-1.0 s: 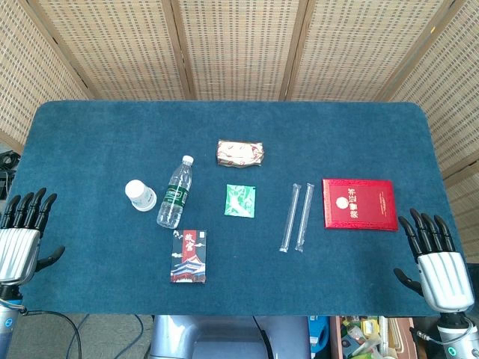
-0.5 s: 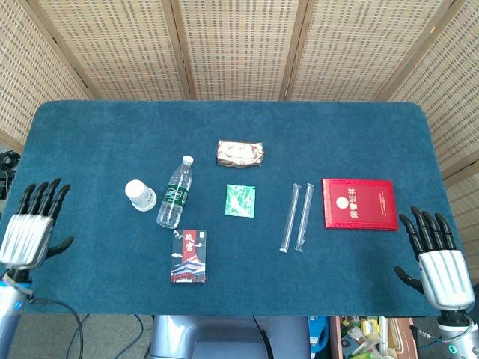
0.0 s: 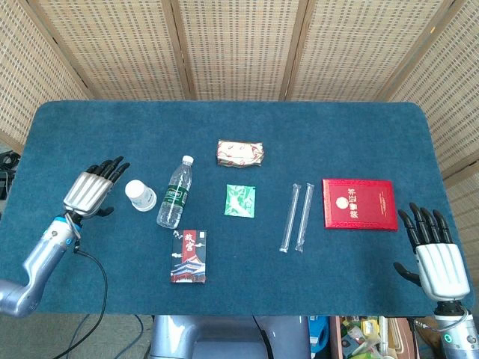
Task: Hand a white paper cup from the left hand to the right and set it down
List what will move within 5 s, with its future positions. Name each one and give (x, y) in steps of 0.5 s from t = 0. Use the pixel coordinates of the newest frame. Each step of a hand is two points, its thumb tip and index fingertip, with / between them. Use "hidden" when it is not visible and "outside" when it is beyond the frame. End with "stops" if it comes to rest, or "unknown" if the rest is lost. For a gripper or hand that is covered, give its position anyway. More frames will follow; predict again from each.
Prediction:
stack of white paper cups: (140, 195) (140, 195) (139, 189) (154, 183) (209, 188) (239, 188) (250, 190) (256, 191) (254, 193) stops
white paper cup: (142, 197) (142, 197) (142, 191) (159, 184) (213, 189) (243, 190) (254, 192) (260, 192) (259, 194) stops
left robot hand: (113, 209)/(129, 164) (136, 206)/(146, 178) (140, 200)/(145, 176) (153, 191)/(151, 169) (205, 192)/(205, 173) (235, 192)/(234, 171) (247, 194)/(246, 174) (253, 194)/(253, 175) (251, 196)/(251, 177) stops
right robot hand: (394, 264)/(399, 210) (396, 261)/(401, 208) (395, 258)/(398, 206) (384, 247)/(378, 197) (360, 220)/(344, 182) (329, 203)/(311, 177) (304, 203)/(288, 182) (285, 206)/(272, 189) (275, 203)/(264, 191) (272, 204)/(260, 194) (271, 204)/(259, 195)

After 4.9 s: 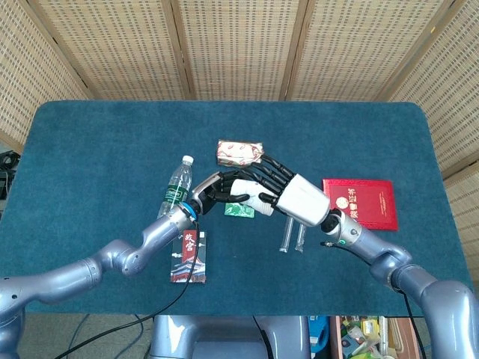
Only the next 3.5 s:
stack of white paper cups: (251, 195) (252, 196) (244, 187) (199, 166) (148, 168) (120, 175) (127, 171) (123, 171)
white paper cup: (257, 197) (258, 198) (270, 196) (300, 196) (312, 202) hidden (326, 224) (315, 227)
left robot hand: (249, 197)/(249, 179) (250, 198)/(250, 180) (241, 191)/(241, 172) (198, 171)/(196, 152) (149, 174)/(147, 153) (119, 187)/(118, 160) (114, 195)/(113, 147) (99, 200)/(94, 148)
right robot hand: (271, 204)/(259, 195) (271, 205)/(260, 197) (287, 203)/(277, 194) (315, 204)/(304, 195) (314, 209)/(305, 207) (310, 216)/(292, 209) (324, 218)/(278, 188) (350, 222)/(333, 178)

